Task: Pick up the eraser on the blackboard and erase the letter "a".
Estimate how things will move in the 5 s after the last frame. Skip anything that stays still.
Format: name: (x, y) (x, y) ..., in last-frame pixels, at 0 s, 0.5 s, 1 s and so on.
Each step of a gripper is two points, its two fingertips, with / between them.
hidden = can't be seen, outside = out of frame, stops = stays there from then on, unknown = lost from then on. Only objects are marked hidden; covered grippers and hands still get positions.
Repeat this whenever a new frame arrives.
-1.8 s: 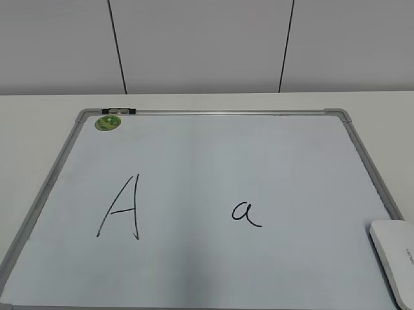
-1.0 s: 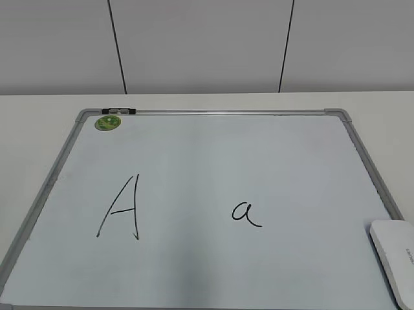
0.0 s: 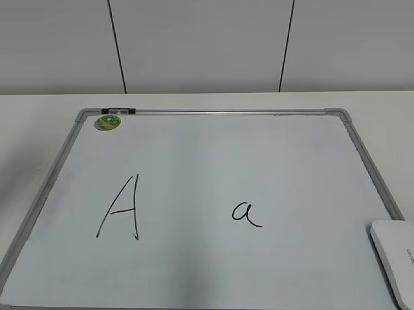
robot's left gripper: outside/(3, 132) (30, 138)/(47, 138) (51, 153)/(66, 154) (54, 167)/(69, 168) (58, 172)/(71, 173) (63, 174)/(69, 174) stops
robot's right gripper: outside outside outside outside outside outside outside outside outside (410, 263)/outside (396, 256)/outside

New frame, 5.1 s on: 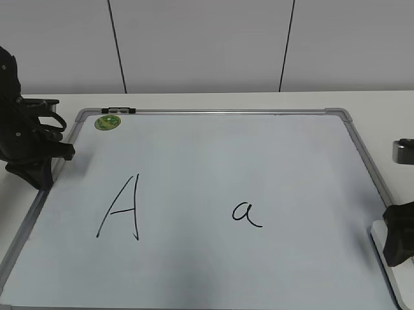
white eraser: (404, 263) (404, 263) (404, 263) (404, 263) (400, 260) (366, 230) (313, 203) (286, 205) (273, 213) (248, 227) (250, 221)
robot's right gripper: (393, 261)/outside (392, 251)/outside (384, 258)/outside (383, 265)/outside (383, 265)/outside (347, 225)/(384, 223) (292, 201)/(324, 194) (263, 210)/(292, 202) (248, 220)/(276, 208) (221, 235)/(249, 221) (225, 225)/(253, 212)

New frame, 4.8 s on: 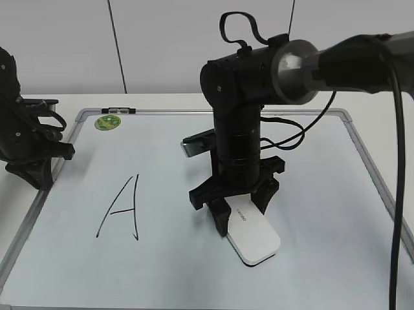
white eraser: (245, 225) (259, 211) (285, 196) (324, 185) (364, 175) (378, 173) (375, 177) (372, 181) stops
robot's left gripper: (67, 174)/(70, 174) (68, 174)/(71, 174) (69, 174)/(72, 174) (69, 174)/(72, 174) (69, 175)/(72, 175) (69, 174)/(72, 174) (69, 174)/(72, 174) (69, 174)/(72, 174) (69, 174)/(72, 174) (46, 160)/(82, 162) (31, 134)/(70, 136)
robot's right gripper: (223, 228)/(251, 214) (236, 213)/(264, 203) (265, 196)/(294, 190) (314, 150)/(346, 145) (355, 167)/(389, 167) (355, 172)/(386, 173) (355, 172)/(387, 173) (352, 181)/(383, 183) (343, 159)/(381, 162) (349, 135)/(388, 137) (361, 132)/(403, 136)

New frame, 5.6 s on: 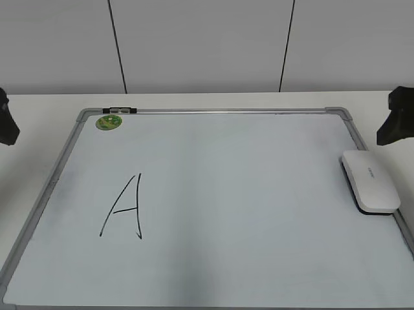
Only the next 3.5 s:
robot's left gripper: outside/(38, 117) outside outside outside stops
robot's right gripper: (380, 140)/outside outside outside outside stops

